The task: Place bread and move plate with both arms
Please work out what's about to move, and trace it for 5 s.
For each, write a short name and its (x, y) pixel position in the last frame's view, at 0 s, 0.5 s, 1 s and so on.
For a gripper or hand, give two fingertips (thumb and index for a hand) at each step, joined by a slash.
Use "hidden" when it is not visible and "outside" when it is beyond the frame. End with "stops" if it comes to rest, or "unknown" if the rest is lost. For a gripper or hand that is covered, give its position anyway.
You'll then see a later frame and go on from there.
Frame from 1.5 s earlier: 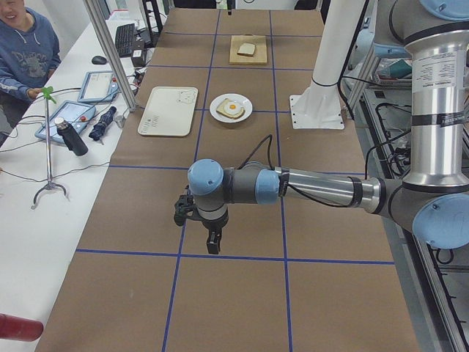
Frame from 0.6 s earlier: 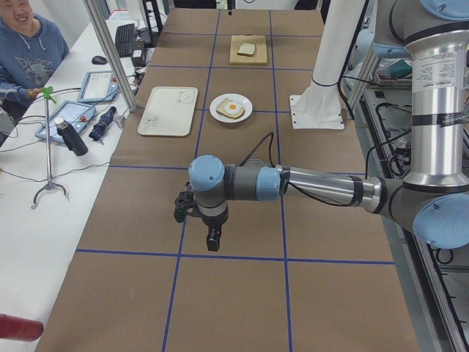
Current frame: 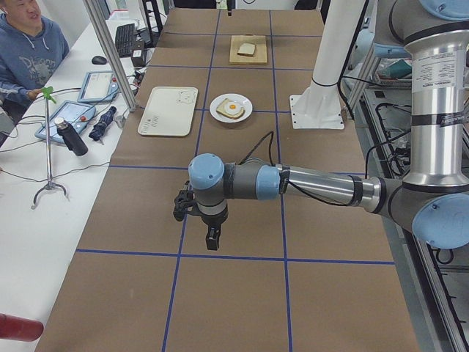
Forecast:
human hand on the left: (41, 90)/(42, 94) (41, 90)/(42, 94) (41, 90)/(42, 93) (41, 89)/(42, 93) (38, 91)/(40, 95) (35, 93)/(36, 98) (28, 96)/(31, 100) (21, 99)/(25, 103) (16, 100)/(21, 105) stops
human hand on the right: outside outside outside outside outside (37, 83)/(40, 89) (36, 80)/(42, 84) (35, 78)/(44, 80) (36, 76)/(46, 77) (41, 75)/(48, 79) (43, 75)/(49, 79)
robot's right gripper: (231, 17)/(231, 11) (231, 19)/(231, 13) (233, 21)/(233, 16) (237, 27)/(238, 23) (242, 33)/(243, 29) (245, 38)/(246, 34) (246, 40)/(247, 35) (247, 43)/(249, 38) (249, 47)/(250, 42) (250, 48)/(250, 45) (250, 47)/(250, 47)

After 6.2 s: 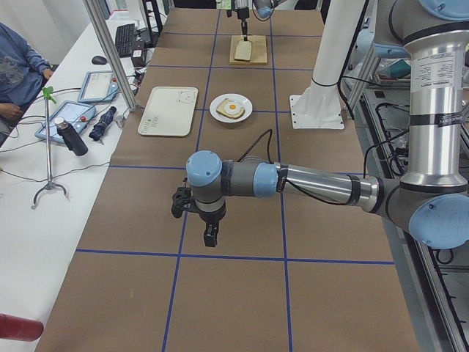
plain bread slice: (243, 51) (232, 52) (225, 59) (223, 70) (228, 78) (232, 86) (235, 93) (232, 93) (231, 96) (230, 99) (230, 101)
robot's left gripper: (214, 243)/(219, 218) (214, 241)/(219, 215) (215, 241)/(219, 215) (215, 239)/(218, 214) (215, 238)/(218, 212) (214, 237)/(218, 212) (214, 237)/(218, 211) (214, 234)/(217, 209) stops
robot's right gripper: (246, 42)/(246, 42) (236, 43)/(236, 43) (227, 46)/(227, 46) (228, 62)/(228, 62) (231, 77)/(232, 78) (239, 85)/(240, 85) (245, 87)/(246, 88) (242, 89)/(242, 90) (239, 94)/(240, 95) (239, 97)/(239, 98) (241, 99)/(242, 100)

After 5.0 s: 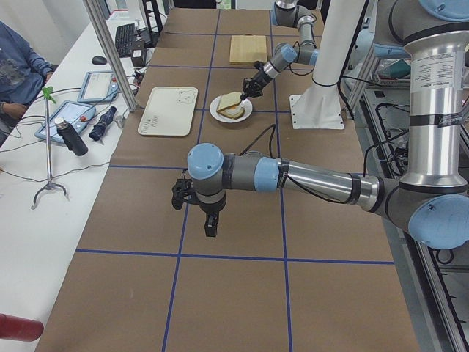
robot's left gripper: (214, 232)/(217, 207) (214, 232)/(218, 207) (213, 230)/(216, 204) (202, 195)/(203, 171) (206, 149)/(206, 129) (215, 134)/(213, 116) (224, 125)/(221, 109) (229, 126)/(226, 111) (230, 125)/(228, 112) (232, 124)/(230, 112) (234, 123)/(233, 114)
robot's right gripper: (241, 99)/(242, 100) (239, 97)/(245, 102) (235, 93)/(246, 101) (228, 85)/(239, 89) (220, 71)/(229, 70) (218, 54)/(223, 48) (221, 41)/(223, 35) stops

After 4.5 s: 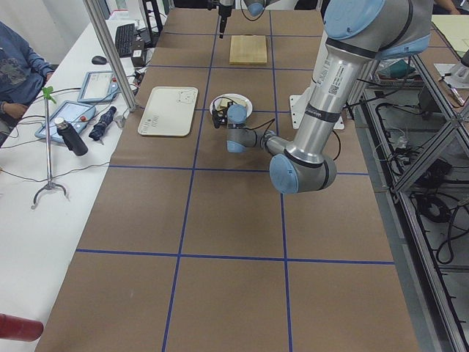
plain bread slice: (233, 103) (233, 103) (233, 102) (232, 100) (230, 97) (216, 93) (201, 90) (190, 93) (179, 97) (171, 100) (171, 101)
white plate with egg toast: (231, 108) (231, 108) (231, 108) (230, 105) (229, 102) (215, 98) (201, 95) (190, 99) (180, 102) (172, 106) (172, 107)
human hand on the left: (22, 106)/(27, 110) (24, 104)/(29, 108) (25, 102)/(30, 105) (17, 98)/(21, 102) (9, 94)/(12, 99) outside outside outside outside (9, 75)/(15, 81) (16, 82)/(22, 88)
human hand on the right: (47, 77)/(50, 80) (49, 75)/(52, 77) (51, 72)/(54, 74) (53, 66)/(57, 68) (55, 60)/(61, 61) (53, 58)/(58, 59) (49, 57)/(54, 59) (45, 58)/(50, 62) (41, 60)/(45, 65) (38, 61)/(43, 68) (40, 64)/(46, 68)
robot's left gripper: (232, 124)/(230, 112) (235, 123)/(233, 114) (237, 122)/(235, 115) (236, 119)/(236, 117) (235, 112)/(235, 111) (227, 105)/(226, 104) (209, 105)/(209, 104) (193, 107)/(192, 106) (187, 111)/(187, 111) stops

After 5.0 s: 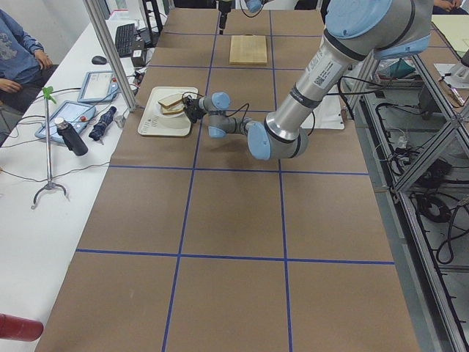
human hand on the left: (15, 82)/(22, 88) (20, 79)/(26, 85) (25, 75)/(31, 81) (29, 73)/(34, 78) outside outside outside (6, 41)/(7, 48) outside outside (39, 79)/(45, 85)
human hand on the right: (40, 64)/(46, 68) (39, 63)/(45, 68) (38, 63)/(43, 68) (37, 62)/(42, 68) outside outside outside (29, 14)/(34, 20) outside outside (53, 59)/(58, 65)
robot's left gripper: (187, 110)/(186, 108) (190, 111)/(185, 103) (196, 114)/(191, 105) (196, 133)/(191, 121) (183, 171)/(183, 150) (167, 190)/(175, 171) (180, 198)/(192, 180) (196, 208)/(208, 188) (203, 206)/(213, 186) stops
robot's right gripper: (222, 35)/(224, 30) (222, 35)/(224, 30) (222, 34)/(224, 29) (221, 33)/(223, 28) (218, 29)/(219, 23) (219, 24)/(217, 18) (222, 24)/(220, 17) (224, 24)/(222, 18) stops

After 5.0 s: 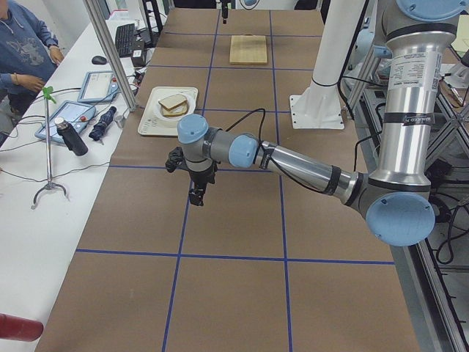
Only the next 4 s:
human hand on the left: (39, 78)/(45, 84) (38, 82)/(43, 87) (38, 85)/(42, 90) (38, 87)/(41, 91) (42, 85)/(43, 90) (46, 82)/(45, 89) (46, 83)/(45, 90) (46, 86)/(45, 92) (45, 88)/(44, 94)
human hand on the right: (54, 59)/(59, 65) (52, 64)/(57, 69) (51, 69)/(55, 73) (51, 72)/(54, 75) (52, 70)/(55, 73) (53, 69)/(56, 71) outside outside outside

